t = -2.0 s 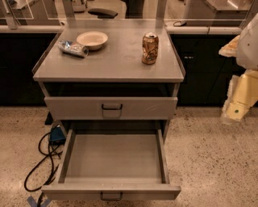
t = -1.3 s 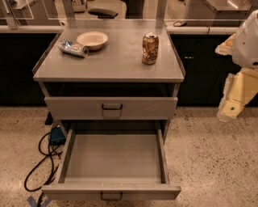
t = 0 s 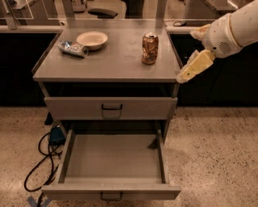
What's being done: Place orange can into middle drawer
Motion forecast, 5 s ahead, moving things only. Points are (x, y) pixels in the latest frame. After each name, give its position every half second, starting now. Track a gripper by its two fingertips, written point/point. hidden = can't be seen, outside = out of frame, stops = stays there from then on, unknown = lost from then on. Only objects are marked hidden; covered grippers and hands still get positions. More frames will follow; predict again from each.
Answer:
robot gripper: (179, 79)/(191, 33) (174, 74)/(189, 33) (168, 70)/(182, 30) (162, 65)/(173, 27) (158, 60)/(167, 24) (152, 59)/(165, 25) (147, 57)/(163, 25) (143, 58)/(160, 26) (141, 59)/(156, 28) (141, 57)/(154, 30) (141, 53)/(150, 33)

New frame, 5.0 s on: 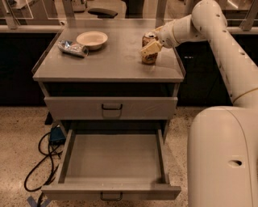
orange can: (150, 48) (150, 49) (152, 52) (168, 44) (175, 48) (178, 58) (174, 72) (158, 98) (153, 106) (156, 116) (152, 135)
robot gripper: (141, 53)/(150, 33) (142, 53)/(151, 34) (144, 55)/(152, 36) (158, 47)/(167, 27) (164, 51)/(174, 30) (166, 63)/(177, 39) (162, 77)/(173, 53) (147, 104)/(156, 80) (141, 113)/(151, 89) (145, 121)/(154, 99) (141, 140)/(151, 120)

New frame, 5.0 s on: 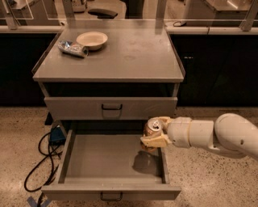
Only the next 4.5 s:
orange can: (152, 135) (147, 141) (141, 148) (139, 151) (138, 155) (133, 157) (129, 156) stops
robot gripper: (141, 140)/(151, 120) (137, 146)/(146, 127) (132, 153)/(140, 134) (131, 156)/(138, 139) (129, 160)/(136, 144) (125, 162)/(131, 147) (123, 163)/(128, 146) (122, 162)/(129, 145) (122, 161)/(129, 144) (122, 161)/(130, 143)

